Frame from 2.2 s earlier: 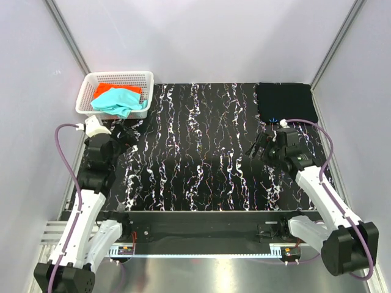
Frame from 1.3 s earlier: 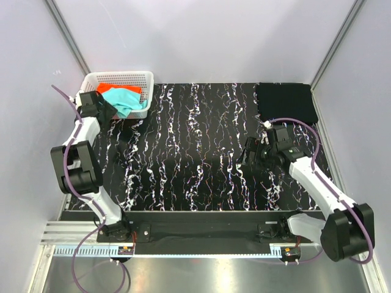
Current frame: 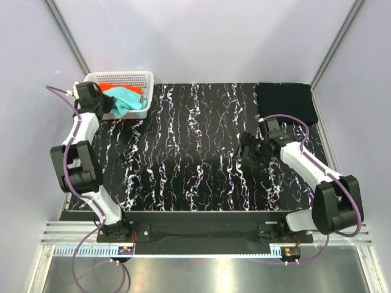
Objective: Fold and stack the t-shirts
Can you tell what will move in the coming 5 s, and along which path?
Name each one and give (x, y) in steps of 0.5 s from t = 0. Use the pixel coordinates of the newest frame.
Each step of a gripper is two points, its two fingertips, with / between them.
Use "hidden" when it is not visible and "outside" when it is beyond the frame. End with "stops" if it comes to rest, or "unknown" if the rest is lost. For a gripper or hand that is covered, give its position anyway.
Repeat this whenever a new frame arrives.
turquoise t-shirt: (122, 101) (158, 137) (195, 173) (216, 193) (210, 181) (205, 168) (194, 149) (186, 136) (180, 133) (186, 139) (199, 148)
robot's left gripper: (115, 99)/(115, 99) (151, 64)/(152, 64) (155, 151)/(173, 148) (164, 178)/(181, 174) (165, 175)/(179, 173) (171, 169)/(171, 169) (151, 108)/(151, 108) (120, 104)/(120, 104) (103, 72)/(103, 72) (108, 74)/(108, 74) (155, 76)/(155, 76)
robot's right gripper: (233, 158)/(250, 165) (231, 147)/(248, 154) (227, 160)/(243, 168) (232, 158)/(244, 163) (230, 151)/(242, 153) (237, 152)/(237, 152) (262, 124)/(262, 124) (280, 135)/(280, 135) (287, 109)/(287, 109) (300, 106)/(300, 106) (275, 106)/(275, 106)

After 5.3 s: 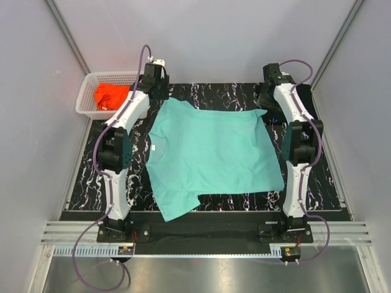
turquoise t-shirt: (208, 154) (208, 154) (208, 154) (206, 143) (204, 134) (204, 134) (204, 134) (206, 133) (209, 130) (211, 128) (195, 126)
robot's left gripper: (154, 94)/(164, 94) (161, 125)/(176, 126) (167, 163)/(180, 162) (159, 146)/(171, 143) (166, 153)/(179, 151) (156, 191)/(164, 186) (161, 193)/(166, 189) (164, 189)/(164, 189) (165, 185)/(165, 185) (168, 153)/(168, 153) (145, 106)/(145, 106)
robot's right gripper: (263, 107)/(276, 112) (256, 145)/(276, 152) (232, 163)/(249, 168) (223, 148)/(239, 151) (239, 150)/(257, 156) (264, 157)/(271, 164) (265, 158)/(272, 166) (268, 163)/(272, 170) (268, 162)/(271, 166) (269, 161)/(269, 161) (281, 130)/(281, 130)

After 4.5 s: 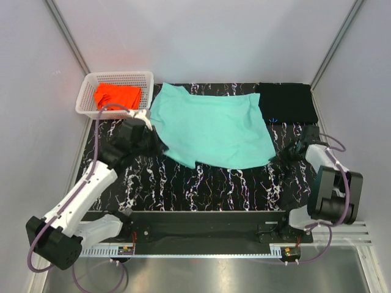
turquoise t-shirt: (211, 128) (194, 126) (176, 164) (203, 169) (206, 166) (206, 167) (206, 173) stops
robot's left gripper: (168, 148)/(168, 148) (141, 105)/(141, 105) (75, 110)/(75, 110) (152, 100)/(152, 100) (161, 105)/(161, 105) (158, 115)/(158, 115) (154, 135)/(154, 135) (152, 149)/(152, 149) (153, 154)/(153, 154) (153, 157)/(153, 157) (140, 159)/(154, 155)
robot's right gripper: (270, 160)/(270, 160) (282, 130)/(282, 130) (303, 125)/(303, 125) (274, 115)/(274, 115) (266, 124)/(266, 124) (266, 128)/(266, 128) (268, 140)/(268, 140) (268, 149)/(268, 149) (268, 150)/(268, 150) (268, 152)/(268, 152) (268, 149)/(278, 155)

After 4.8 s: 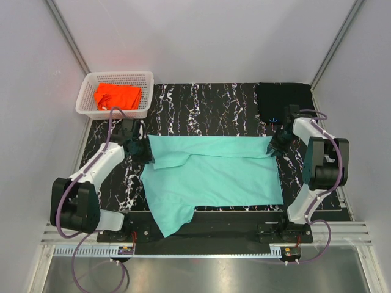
robot's left gripper: (149, 163)/(154, 161) (139, 141)/(154, 137) (142, 143)/(152, 139) (151, 172)/(158, 169) (154, 171)/(160, 169) (159, 168)/(159, 168) (160, 161)/(160, 161) (159, 157)/(159, 157) (159, 154)/(159, 154) stops
robot's right gripper: (267, 153)/(271, 156) (268, 127)/(278, 134) (265, 136)/(278, 144) (261, 146)/(270, 153) (259, 151)/(267, 158) (265, 149)/(270, 155) (266, 155)/(269, 159) (264, 154)/(268, 159) (264, 153)/(269, 160) (266, 157)/(271, 163) (267, 158)/(273, 166)

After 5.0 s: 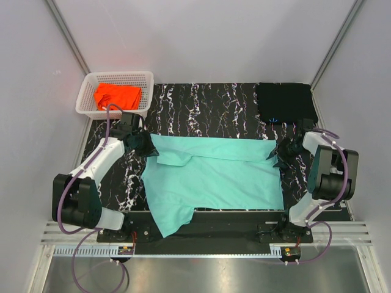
robot's left gripper: (158, 154)/(158, 154) (158, 154)/(158, 154) (158, 154)/(158, 154) (158, 154)/(158, 154) (157, 138)/(157, 138) (155, 134)/(155, 134) (154, 156)/(154, 156) (154, 164)/(154, 164) (148, 170)/(156, 167) (149, 139)/(151, 138) (149, 144)/(149, 143)
robot's right gripper: (267, 159)/(273, 166) (267, 157)/(273, 164) (269, 155)/(273, 161) (270, 157)/(272, 159) (273, 146)/(273, 146) (273, 134)/(273, 134) (271, 141)/(271, 141) (270, 146)/(270, 146) (269, 150)/(272, 153) (268, 128)/(268, 128) (262, 135)/(262, 135)

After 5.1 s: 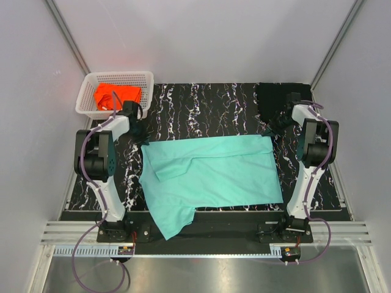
robot's left gripper: (148, 144)/(148, 144) (140, 140)/(151, 136) (150, 182)/(163, 176) (158, 179)/(165, 176) (159, 157)/(161, 156) (155, 156)/(162, 151) (152, 169)/(162, 162) (152, 167)/(163, 160) (152, 164)/(161, 159) stops
robot's right gripper: (263, 135)/(263, 135) (265, 127)/(271, 132) (210, 156)/(219, 161) (196, 167)/(199, 169) (189, 170)/(190, 170) (184, 165)/(185, 166) (177, 150)/(181, 153) (183, 156)/(190, 162) (184, 160)/(187, 163) (181, 161)/(185, 164) (182, 162)/(185, 166)

